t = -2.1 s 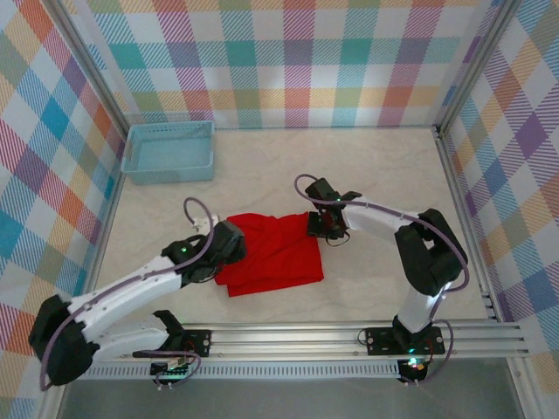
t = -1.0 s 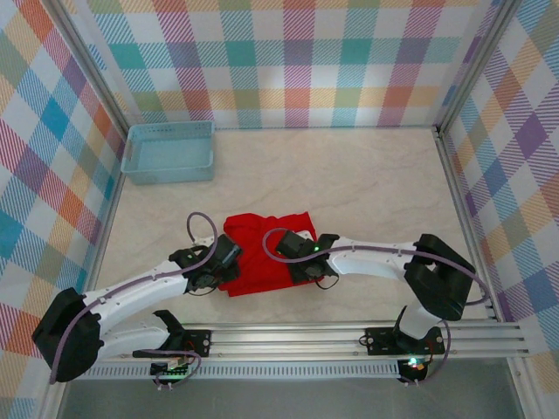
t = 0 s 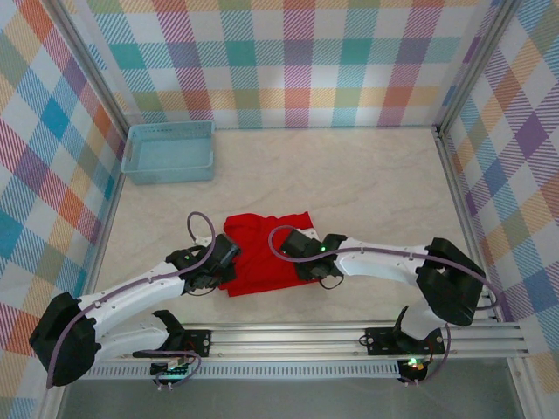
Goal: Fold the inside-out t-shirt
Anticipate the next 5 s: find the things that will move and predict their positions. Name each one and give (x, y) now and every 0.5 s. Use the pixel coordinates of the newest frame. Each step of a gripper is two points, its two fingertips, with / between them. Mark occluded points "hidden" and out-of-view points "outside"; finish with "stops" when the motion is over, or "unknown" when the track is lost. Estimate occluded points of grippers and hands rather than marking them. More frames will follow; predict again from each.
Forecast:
red t-shirt: (269, 252) (269, 252) (270, 252) (272, 253) (279, 255) (284, 256) stops
robot's left gripper: (218, 271)/(227, 269) (214, 272)/(227, 269) (218, 274)/(228, 270) (228, 268)/(228, 268) (234, 270)/(234, 270) (212, 273)/(232, 265) (227, 233)/(244, 226) (235, 231)/(235, 231) (216, 246)/(220, 244) (224, 248)/(241, 244) (228, 277)/(244, 272)
robot's right gripper: (303, 269)/(316, 265) (310, 273)/(311, 273) (311, 271)/(311, 271) (315, 268)/(318, 268) (333, 270)/(335, 270) (325, 261)/(345, 262) (312, 227)/(331, 229) (315, 226)/(328, 227) (316, 224)/(327, 225) (307, 210)/(321, 210) (299, 220)/(311, 220)

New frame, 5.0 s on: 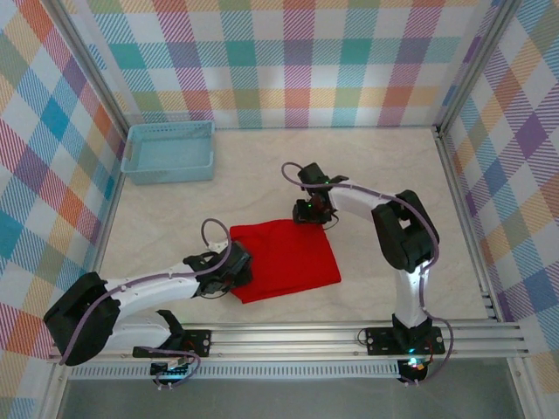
red t-shirt: (282, 258) (290, 260) (289, 258) (289, 258) (286, 261) (280, 265) (279, 265) (279, 264) (283, 260) (284, 228) (286, 209)
robot's left gripper: (228, 277)/(244, 272) (240, 236)/(252, 232) (228, 221)/(254, 213) (235, 249)/(257, 238) (236, 250)/(247, 245) (238, 248)/(245, 245) (255, 238)/(257, 237) (251, 233)/(251, 233) (249, 233)/(250, 233) (250, 214)/(250, 214) (249, 146)/(249, 146)
robot's right gripper: (299, 220)/(311, 220) (328, 255)/(340, 259) (320, 230)/(339, 235) (292, 216)/(314, 218) (289, 222)/(304, 223) (286, 234)/(293, 235) (284, 237)/(299, 239) (300, 237)/(301, 237) (306, 233)/(308, 233) (304, 210)/(305, 210) (309, 138)/(310, 138)

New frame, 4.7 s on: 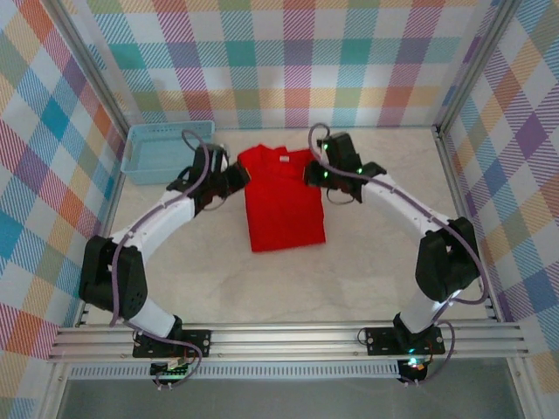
red t-shirt: (283, 198) (288, 216) (290, 232) (290, 230) (291, 231) (291, 231) (292, 230) (304, 220) (331, 195) (358, 170) (370, 159)
robot's left gripper: (246, 177)/(246, 176) (253, 180)/(253, 180) (262, 235)/(263, 235) (257, 228)/(258, 228) (237, 220)/(252, 216) (251, 228)/(266, 223) (239, 213)/(261, 205) (192, 225)/(221, 213) (178, 225)/(209, 214) (169, 216)/(201, 206) (166, 217)/(197, 211)
robot's right gripper: (308, 174)/(309, 174) (310, 174)/(311, 174) (311, 226)/(312, 226) (315, 225)/(316, 225) (318, 213)/(342, 214) (302, 227)/(324, 228) (299, 218)/(328, 214) (286, 229)/(314, 225) (324, 170)/(351, 172) (355, 164)/(382, 165) (367, 200)/(397, 201)

